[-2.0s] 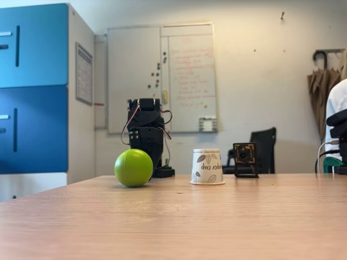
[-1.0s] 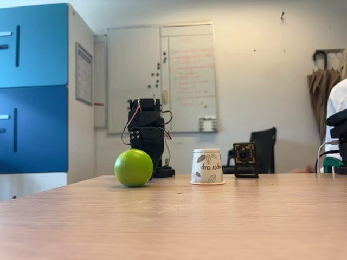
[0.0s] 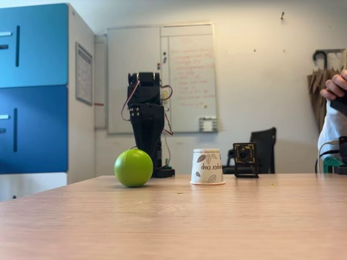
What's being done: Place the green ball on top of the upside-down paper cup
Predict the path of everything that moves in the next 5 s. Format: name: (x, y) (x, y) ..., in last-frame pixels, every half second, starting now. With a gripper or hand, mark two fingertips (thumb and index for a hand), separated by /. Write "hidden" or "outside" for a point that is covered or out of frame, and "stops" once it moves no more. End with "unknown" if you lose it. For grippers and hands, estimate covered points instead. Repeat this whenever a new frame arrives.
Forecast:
green ball: (133, 168) (133, 168) (133, 168) (133, 168) (133, 168) (134, 168) (135, 164) (134, 157) (155, 100) (188, 84) (195, 93)
human hand: (346, 76)/(346, 83) (346, 57)/(346, 65) (346, 54)/(346, 61) outside outside outside outside (345, 52)/(346, 58) (344, 51)/(346, 57) stops
gripper: (149, 157)/(149, 157) (151, 135)/(144, 136) (158, 133)/(123, 133) (161, 150)/(123, 150) (157, 167)/(120, 169) (154, 178)/(119, 179) (152, 179)/(124, 179) (151, 148)/(122, 148) (181, 96)/(153, 95) (204, 95)/(182, 93) (214, 121)/(196, 120)

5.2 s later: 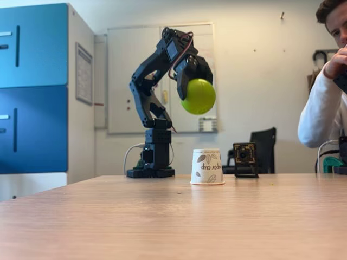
green ball: (198, 96) (205, 129) (206, 134) stops
human hand: (343, 51)/(346, 57) (345, 55)/(346, 60) (345, 55)/(346, 60) (344, 53)/(346, 59) (343, 53)/(346, 61) (341, 58)/(346, 69) (341, 79)/(346, 89) (342, 96)/(346, 106) (343, 100)/(340, 113) (343, 101)/(336, 113) (343, 100)/(336, 108)
gripper: (217, 132)/(200, 131) (215, 145)/(196, 145) (218, 143)/(194, 144) (220, 136)/(195, 136) (219, 113)/(194, 113) (182, 78)/(170, 78) (147, 133)/(147, 133) (148, 173)/(148, 173) (148, 179)/(148, 179) stops

